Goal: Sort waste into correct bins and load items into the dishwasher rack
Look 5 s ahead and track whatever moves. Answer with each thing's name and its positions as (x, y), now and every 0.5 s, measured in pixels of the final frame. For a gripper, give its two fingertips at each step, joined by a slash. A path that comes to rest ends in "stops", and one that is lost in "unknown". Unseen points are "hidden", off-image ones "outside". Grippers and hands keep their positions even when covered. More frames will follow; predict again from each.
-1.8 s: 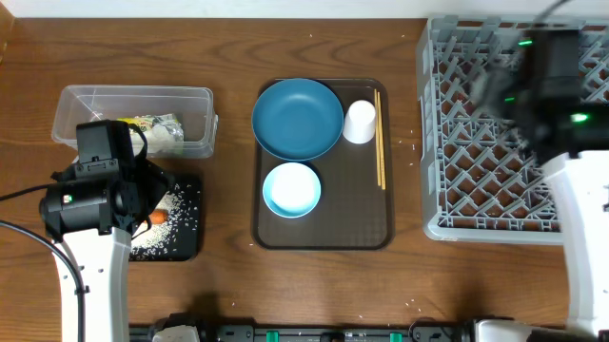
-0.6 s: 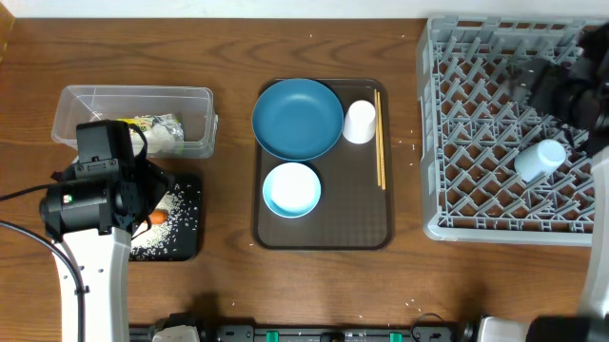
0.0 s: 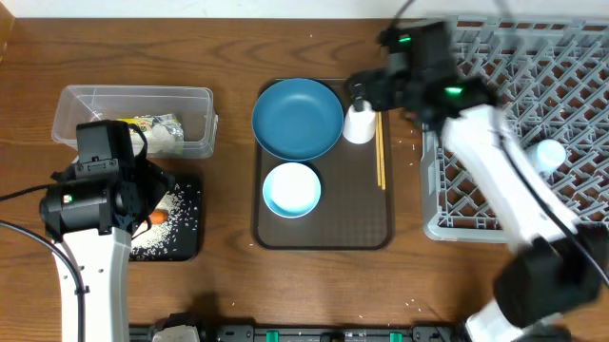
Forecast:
pale pink cup: (360, 122) (360, 122) (362, 118) (401, 97) (527, 82) (562, 131) (563, 135) hidden (565, 134) stops
robot's right gripper: (343, 91)/(385, 83) (342, 116)/(380, 110) (352, 115)/(374, 112) (391, 74)/(415, 73) (557, 67)/(582, 78) (561, 90)/(605, 111) (512, 50)/(562, 65) (312, 109)/(353, 98) (256, 196)/(295, 177) (256, 214)/(280, 197) (273, 207)/(273, 207)

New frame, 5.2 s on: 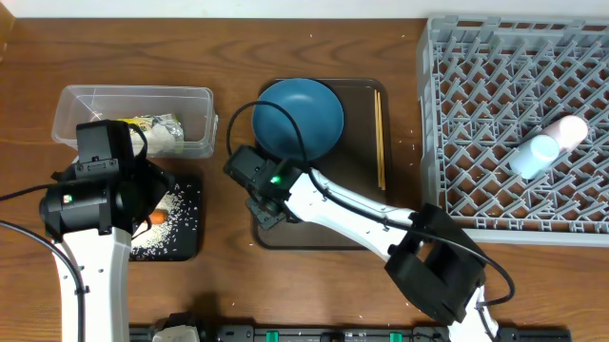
light blue bowl: hidden hidden (297, 191) (298, 190) (301, 189) (309, 181) (353, 135) (455, 66) (481, 54) (505, 59) (512, 77)
robot's right gripper: (274, 206)/(274, 206) (332, 121)/(332, 121) (372, 109)/(384, 107) (278, 190)/(301, 177) (279, 207)/(290, 200) (283, 200)/(283, 200) (330, 123)/(330, 123) (458, 53)/(458, 53) (475, 45)/(475, 45) (512, 52)/(512, 52) (525, 70)/(529, 80)

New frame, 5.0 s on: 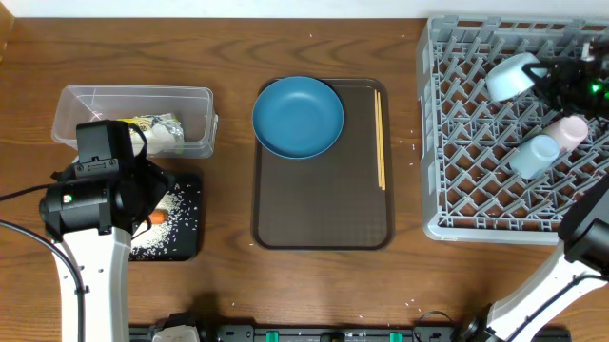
light blue bowl: (512, 77) (510, 89) hidden (510, 89) stops
dark blue plate: (298, 117) (298, 117) (298, 117) (297, 118) (296, 124) (296, 125) (298, 125) (304, 124) (333, 101) (495, 65) (532, 54)
robot's right gripper: (525, 70)/(529, 80) (573, 35)/(593, 50) (359, 52)/(387, 46) (276, 146)/(295, 129) (278, 155)/(297, 137) (265, 150)/(284, 130) (267, 172)/(280, 156) (274, 156)/(274, 156) (300, 107)/(300, 107) (473, 41)/(473, 41) (578, 27)/(578, 27)

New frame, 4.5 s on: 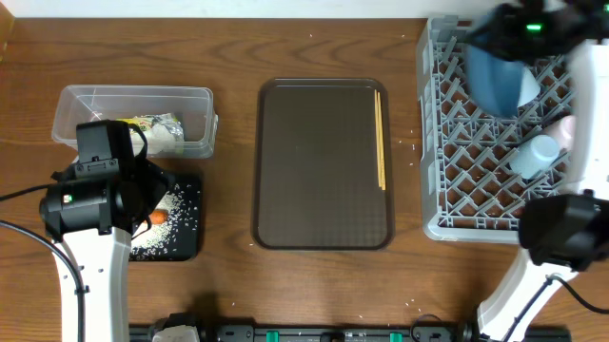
dark blue plate: (495, 65) (532, 54) (570, 44) (575, 44) (575, 46) (577, 51) (587, 69) (604, 96) (606, 113) (607, 131) (607, 131)
robot's right gripper: (473, 41)/(473, 41) (578, 27)/(578, 27) (569, 19)/(569, 19) (558, 24)/(558, 24) (571, 24)/(571, 24) (583, 26)/(583, 26) (604, 49)/(604, 50) outside outside (461, 50)/(494, 61) (344, 110)/(381, 108)

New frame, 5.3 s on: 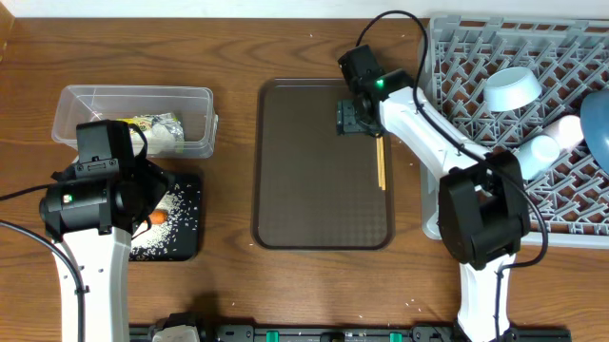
wooden chopstick: (378, 138) (378, 138) (378, 138) (375, 138) (372, 138) (368, 138) (367, 139) (404, 117) (455, 83) hidden (442, 109)
robot's right gripper: (344, 124)/(378, 123) (346, 132)/(379, 134) (347, 135)/(378, 138) (346, 137)/(377, 141) (360, 137)/(370, 137) (364, 136)/(364, 137) (363, 138)/(363, 138) (401, 102)/(401, 102) (459, 85)/(459, 85) (436, 92)/(466, 93) (392, 82)/(420, 80)

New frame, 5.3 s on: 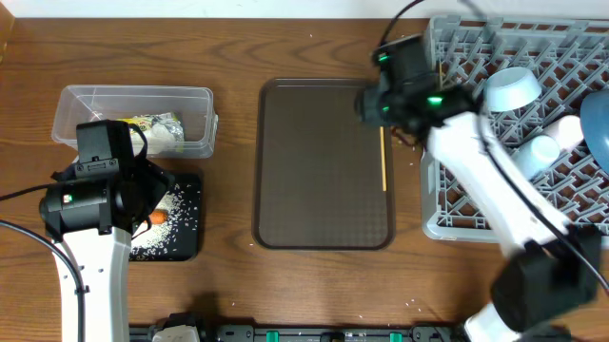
wooden chopstick: (382, 142) (382, 142) (382, 142) (382, 142) (381, 142) (375, 143) (373, 138) (425, 100) (467, 73) (450, 110) (445, 120)
robot's right gripper: (357, 107)/(384, 105) (353, 137)/(378, 136) (358, 135)/(383, 135) (358, 137)/(383, 137) (357, 144)/(381, 144) (358, 145)/(374, 145) (364, 146)/(364, 146) (385, 111)/(385, 111) (464, 82)/(464, 82) (446, 95)/(469, 96) (453, 109)/(481, 113)

